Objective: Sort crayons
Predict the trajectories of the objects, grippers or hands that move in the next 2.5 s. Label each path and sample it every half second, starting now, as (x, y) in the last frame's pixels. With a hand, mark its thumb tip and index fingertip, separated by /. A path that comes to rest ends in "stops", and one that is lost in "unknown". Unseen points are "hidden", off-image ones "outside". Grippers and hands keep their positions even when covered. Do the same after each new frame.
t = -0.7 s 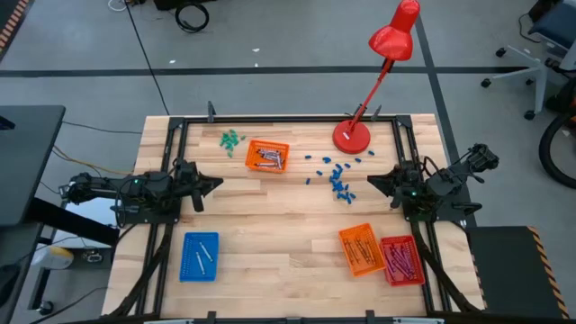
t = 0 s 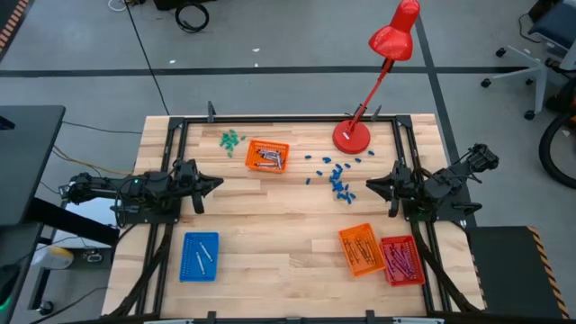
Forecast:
human hand: outside outside outside (14, 257)/(31, 259) (6, 266)/(21, 266) (0, 272)/(15, 271)

